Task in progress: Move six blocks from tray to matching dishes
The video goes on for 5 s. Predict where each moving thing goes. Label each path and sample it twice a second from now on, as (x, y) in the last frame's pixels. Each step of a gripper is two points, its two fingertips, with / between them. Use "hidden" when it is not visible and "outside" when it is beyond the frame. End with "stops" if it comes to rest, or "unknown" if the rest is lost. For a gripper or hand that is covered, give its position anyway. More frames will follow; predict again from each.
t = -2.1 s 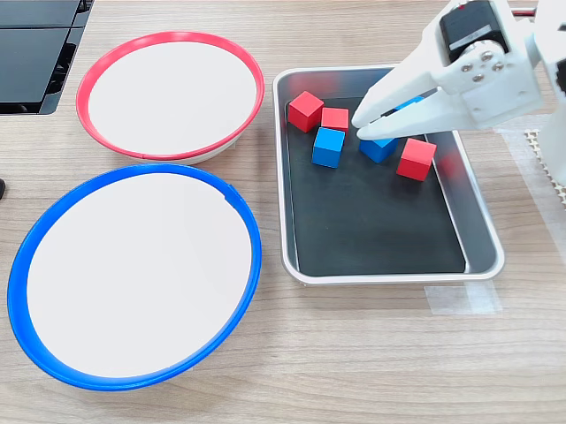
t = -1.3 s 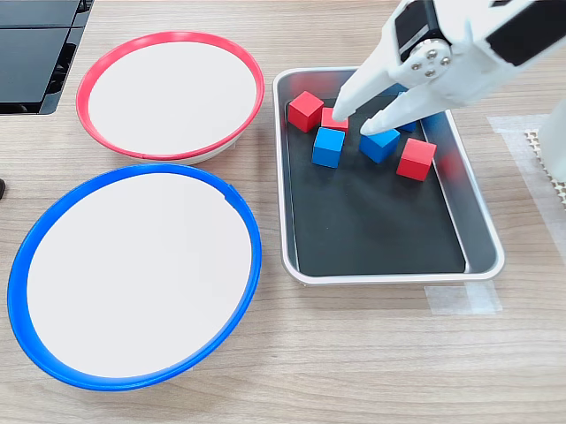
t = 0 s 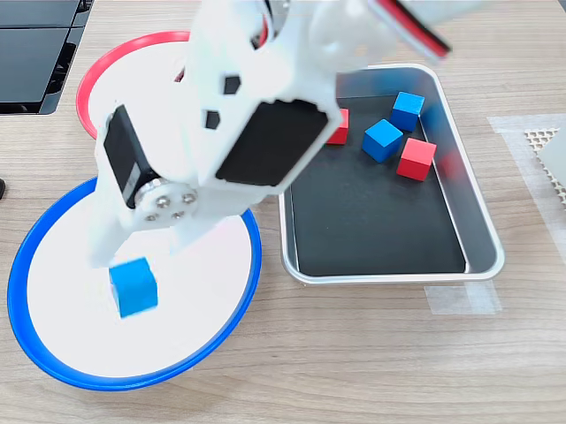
blue block: (134, 287) (132, 277) (130, 268) (129, 260) stops
red block: (334, 126) (334, 126) (334, 126) (312, 114) (203, 56) (162, 115) stops
red block: hidden hidden hidden (305, 111) (305, 111) (305, 111) (305, 111) (305, 111) (305, 111) (253, 67) (202, 67)
white robot gripper: (96, 264)/(174, 250) (182, 221)/(236, 202) (268, 178)/(297, 154) (311, 129)/(326, 105) (184, 57)/(225, 54) (218, 60)/(245, 57) (241, 74)/(273, 77) (265, 88)/(301, 96) (289, 102)/(329, 116) (234, 63)/(267, 78) (257, 38)/(284, 46)

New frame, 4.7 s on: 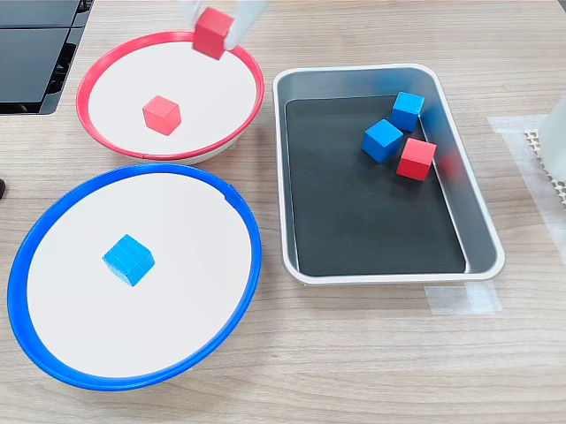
red block: (213, 34) (195, 89) (184, 123) (184, 123) (184, 123) (184, 123) (184, 123) (184, 123) (184, 123) (184, 123) hidden
blue block: (382, 140) (382, 140) (382, 140) (382, 141) (343, 167) (245, 230) (146, 294) (126, 307) stops
blue block: (407, 111) (407, 111) (407, 111) (407, 111) (407, 111) (407, 111) (407, 111) (406, 110) (405, 108) (293, 105) (187, 269)
white robot gripper: (193, 28)/(228, 47) (299, 45)/(321, 46) (366, 94)/(386, 73) (372, 155)/(398, 121) (367, 152)/(387, 122) (347, 134)/(367, 107) (327, 115)/(347, 91) (349, 115)/(367, 91) (383, 119)/(397, 94) (268, 114)/(307, 87) (116, 267)/(188, 224)

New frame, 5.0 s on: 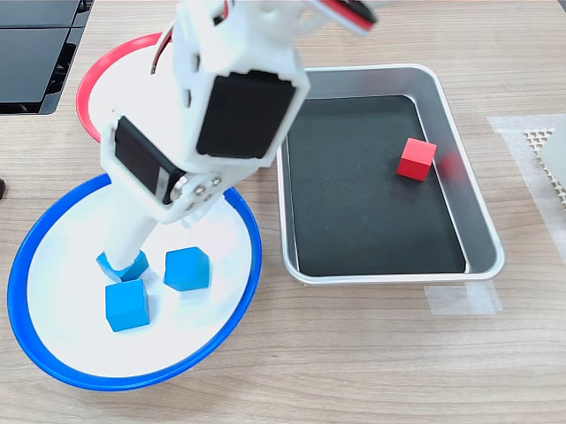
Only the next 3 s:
red block: hidden (157, 114) (157, 114) (157, 114) (163, 116) (172, 120) (172, 120)
red block: hidden (184, 123) (184, 123) (184, 123) (188, 125) (195, 128) (195, 128)
blue block: (187, 269) (169, 305) stops
red block: (417, 159) (417, 159) (416, 154) (316, 105) (161, 62) (152, 102) (152, 102)
white robot gripper: (116, 267)/(188, 224) (374, 99)/(389, 69) (390, 140)/(410, 112) (299, 107)/(330, 99) (149, 20)/(191, 41) outside (332, 112)/(336, 125)

